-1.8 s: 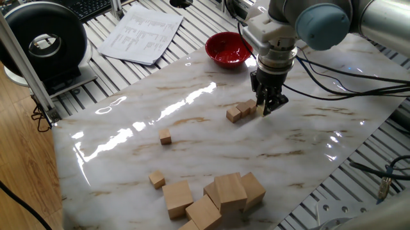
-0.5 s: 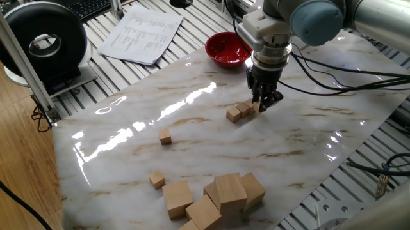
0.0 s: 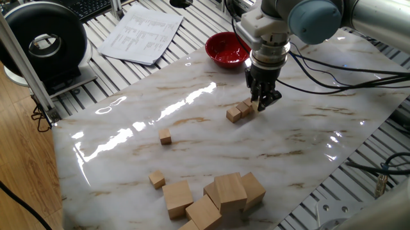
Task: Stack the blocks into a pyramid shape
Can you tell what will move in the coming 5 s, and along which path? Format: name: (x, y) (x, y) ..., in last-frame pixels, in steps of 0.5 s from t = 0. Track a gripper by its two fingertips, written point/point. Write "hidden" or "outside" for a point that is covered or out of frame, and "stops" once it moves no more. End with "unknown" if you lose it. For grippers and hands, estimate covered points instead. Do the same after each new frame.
small wooden cube: (256, 104) (256, 105) (257, 106) (260, 105) (259, 101) (254, 98) (250, 96) (247, 97) (245, 98) (244, 96) (242, 95)
gripper: (257, 107)/(256, 107) (256, 107)/(256, 107) (258, 109)/(257, 109) (262, 107)/(261, 107) (260, 102)/(260, 102) (255, 99)/(255, 99) (250, 97)/(250, 96) (246, 98)/(246, 98) (245, 98)/(245, 98) (243, 96)/(243, 96) (241, 96)/(240, 96)

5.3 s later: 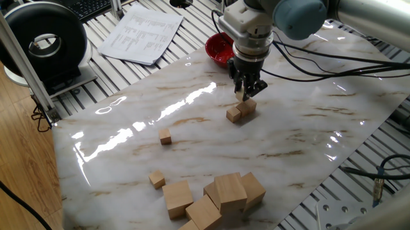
small wooden cube: (242, 95) (243, 95) (243, 96) (244, 98) (245, 100) stops
gripper: (241, 96)/(241, 96) (242, 97)/(242, 97) (243, 98)/(242, 97) (243, 100)/(243, 99) (244, 101)/(243, 101) (245, 101)/(244, 101) (245, 101)/(245, 101) stops

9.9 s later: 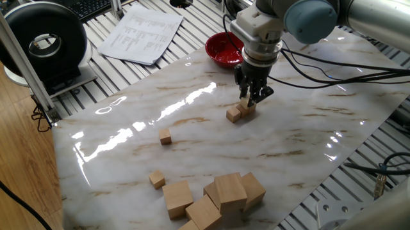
gripper: (247, 105)/(244, 102) (248, 106)/(243, 101) (249, 107)/(242, 101) (249, 108)/(241, 100) (250, 108)/(240, 99) (251, 108)/(239, 99) (251, 107)/(239, 96) (248, 106)/(237, 95) (237, 111)/(228, 98) (229, 119)/(221, 106) (227, 113)/(227, 113)

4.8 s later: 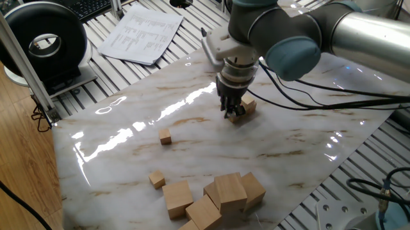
gripper: (226, 114)/(225, 114) (229, 112)/(229, 112) (232, 109)/(232, 108) (221, 110)/(220, 110) (217, 113)/(217, 112) (215, 118)/(215, 118) (206, 125)/(206, 125) (203, 126)/(203, 126) (191, 131)/(191, 131) (178, 138)/(178, 138) (179, 139)/(179, 139)

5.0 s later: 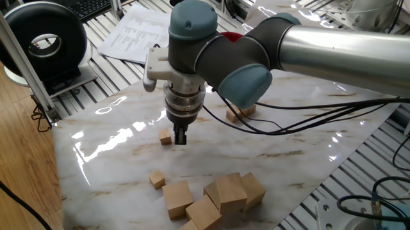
gripper: (179, 139)/(179, 139) (182, 138)/(182, 137) (182, 136)/(182, 136) (179, 132)/(179, 132) (179, 134)/(179, 133) (172, 140)/(172, 140) (166, 143)/(166, 143) (169, 137)/(169, 137) stops

